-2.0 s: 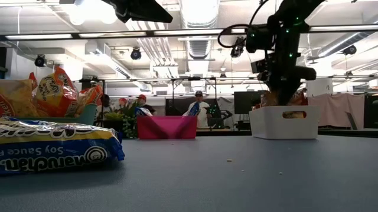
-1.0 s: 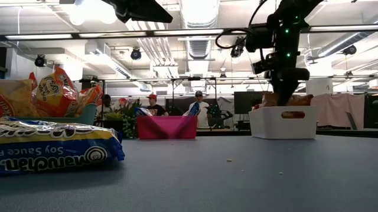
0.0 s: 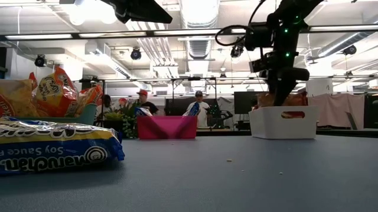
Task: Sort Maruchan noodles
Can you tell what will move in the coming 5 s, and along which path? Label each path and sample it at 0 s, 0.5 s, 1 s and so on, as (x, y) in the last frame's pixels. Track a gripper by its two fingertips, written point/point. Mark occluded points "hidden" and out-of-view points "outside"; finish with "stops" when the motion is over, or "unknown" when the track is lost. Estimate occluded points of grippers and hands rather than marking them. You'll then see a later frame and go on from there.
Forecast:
blue soy sauce ramen packet: (54, 146) (54, 146) (54, 146) (54, 146) (71, 145) (112, 142) (152, 140) (153, 139) (162, 135) (162, 133) (161, 131)
robot's left gripper: (170, 20)/(170, 20) (170, 20)/(170, 20) (168, 24)/(168, 24) (139, 27)/(139, 27) (90, 49)/(88, 48) (81, 134)/(81, 134) (125, 94)/(125, 94) (119, 133)/(119, 133) (128, 139)/(128, 139) (127, 146)/(127, 146) (127, 147)/(127, 147)
robot's right gripper: (276, 106)/(272, 104) (274, 106)/(270, 103) (260, 78)/(259, 81) (231, 46)/(229, 54) (222, 18)/(217, 28) (224, 21)/(219, 31) (228, 40)/(226, 53) (208, 89)/(213, 102) (193, 103)/(207, 127) (175, 102)/(191, 134) (170, 115)/(182, 138)

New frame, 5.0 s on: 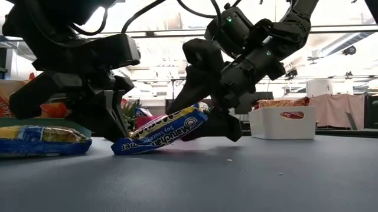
blue soy sauce ramen packet: (161, 131) (164, 128) (164, 97) (187, 80) (186, 94) (185, 107) (184, 113) stops
robot's left gripper: (127, 147)/(127, 147) (121, 138)/(121, 138) (129, 73)/(129, 73) (131, 28)/(131, 28) (127, 36)/(127, 36) (127, 37)/(127, 37) (127, 37)/(127, 37) (127, 37)/(127, 37) (126, 41)/(126, 41) (127, 51)/(127, 51) (132, 68)/(132, 68)
robot's right gripper: (170, 115)/(182, 138) (172, 115)/(178, 127) (170, 85)/(175, 97) (187, 70)/(192, 78) (186, 76)/(191, 81) (185, 100)/(191, 104) (181, 96)/(190, 103) (185, 85)/(192, 89) (171, 68)/(172, 69) (175, 50)/(175, 50) (204, 58)/(204, 58)

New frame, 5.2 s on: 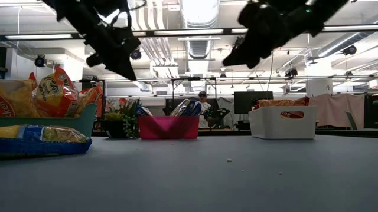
blue soy sauce ramen packet: (151, 121) (151, 121) (151, 121) (153, 121) (156, 122) (160, 123) (160, 124) (160, 124) (157, 121) stops
robot's left gripper: (134, 79)/(134, 79) (136, 88)/(136, 88) (135, 106)/(135, 106) (138, 109)/(138, 109) (146, 111)/(146, 111) (159, 105)/(159, 105) (166, 85)/(166, 85) (164, 47)/(164, 47) (157, 52)/(157, 52) (157, 53)/(157, 53) (149, 77)/(149, 77)
robot's right gripper: (221, 63)/(221, 63) (243, 36)/(243, 37) (248, 41)/(247, 41) (248, 41)/(247, 42) (248, 42)/(247, 42) (248, 42)/(247, 42) (239, 54)/(239, 55) (202, 80)/(202, 80) (185, 99)/(185, 99) (181, 101)/(181, 101) (187, 95)/(187, 95)

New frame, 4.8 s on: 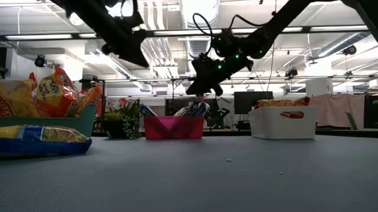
blue soy sauce ramen packet: (155, 120) (154, 119) (154, 118) (153, 115) (155, 116) (160, 115) (163, 114) (160, 114) stops
robot's left gripper: (147, 66)/(147, 66) (150, 94)/(150, 94) (141, 107)/(148, 106) (142, 108)/(152, 107) (146, 113)/(154, 112) (159, 103)/(161, 102) (167, 96)/(169, 94) (172, 84)/(174, 83) (164, 50)/(165, 47) (115, 48)/(115, 45) (50, 121)/(50, 120)
robot's right gripper: (186, 92)/(186, 92) (188, 103)/(188, 103) (188, 105)/(189, 105) (189, 106)/(189, 106) (189, 106)/(189, 106) (189, 107)/(189, 107) (183, 102)/(183, 102) (181, 96)/(181, 96) (171, 56)/(171, 57) (173, 61)/(173, 62) (177, 66)/(177, 67)

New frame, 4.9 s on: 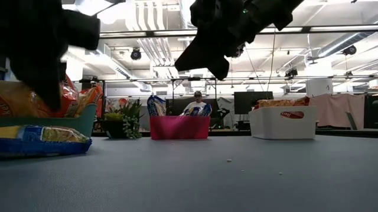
blue soy sauce ramen packet: (37, 141) (42, 141) (54, 141) (65, 141) (86, 140) (90, 140) (90, 140) (90, 141) (90, 141) (98, 140) (106, 140)
robot's left gripper: (58, 104)/(58, 102) (55, 132)/(55, 133) (114, 90)/(115, 90) (53, 115)/(50, 116) (124, 109)/(124, 111) (97, 99)/(94, 100) (54, 134)/(50, 136) (52, 149)/(48, 151) (54, 149)/(51, 151) (64, 153)/(61, 155) (69, 151)/(67, 152)
robot's right gripper: (177, 67)/(177, 67) (177, 66)/(177, 66) (178, 66)/(178, 67) (182, 73)/(182, 73) (182, 83)/(182, 83) (184, 88)/(185, 91) (167, 97)/(177, 117) (144, 112)/(160, 142) (127, 111)/(143, 141) (121, 115)/(137, 147) (137, 100)/(149, 128)

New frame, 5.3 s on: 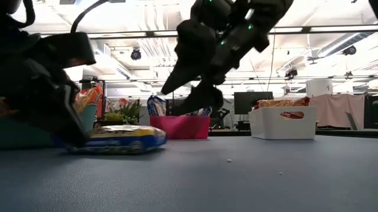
blue soy sauce ramen packet: (111, 140) (126, 140) (132, 140) (132, 140) (132, 140) (132, 140) (132, 140) (132, 140) (139, 140) (140, 140) (142, 138)
robot's left gripper: (85, 143)/(84, 143) (127, 128)/(126, 129) (133, 115)/(133, 116) (145, 111)/(146, 113) (158, 111)/(160, 112) (156, 121)/(156, 122) (173, 105)/(173, 106) (126, 110)/(124, 113) (131, 124)/(130, 126) (153, 109)/(152, 111) (136, 126)/(134, 128)
robot's right gripper: (163, 94)/(174, 115) (193, 88)/(201, 106) (199, 99)/(206, 117) (197, 97)/(204, 114) (205, 100)/(212, 118) (253, 77)/(256, 108) (252, 72)/(260, 104) (221, 77)/(237, 106) (205, 93)/(223, 120) (201, 98)/(218, 121) (196, 109)/(211, 126)

